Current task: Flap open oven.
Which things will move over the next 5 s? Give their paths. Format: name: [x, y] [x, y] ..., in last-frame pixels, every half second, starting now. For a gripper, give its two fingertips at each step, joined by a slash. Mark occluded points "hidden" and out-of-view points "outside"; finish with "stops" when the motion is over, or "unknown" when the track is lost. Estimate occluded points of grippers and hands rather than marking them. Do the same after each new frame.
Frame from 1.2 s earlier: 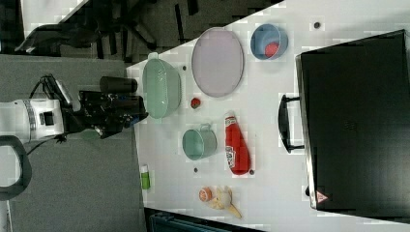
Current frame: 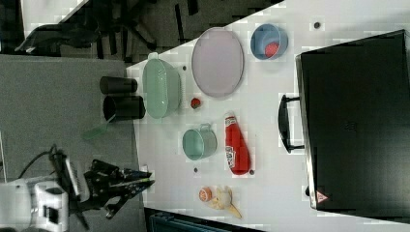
oven door with black handle: [300, 122] [300, 122] [300, 122] [300, 122] [300, 122] [299, 122] [296, 122] [291, 121] [287, 120] stops
black robot gripper: [154, 181]/[151, 174] [210, 163]/[208, 156] [266, 144]/[264, 138] [297, 135]/[296, 131] [303, 133]/[302, 129] [301, 132]/[301, 128] [295, 132]/[295, 128] [285, 132]/[285, 129] [276, 132]/[275, 128] [272, 124]/[271, 122] [223, 126]/[221, 122]

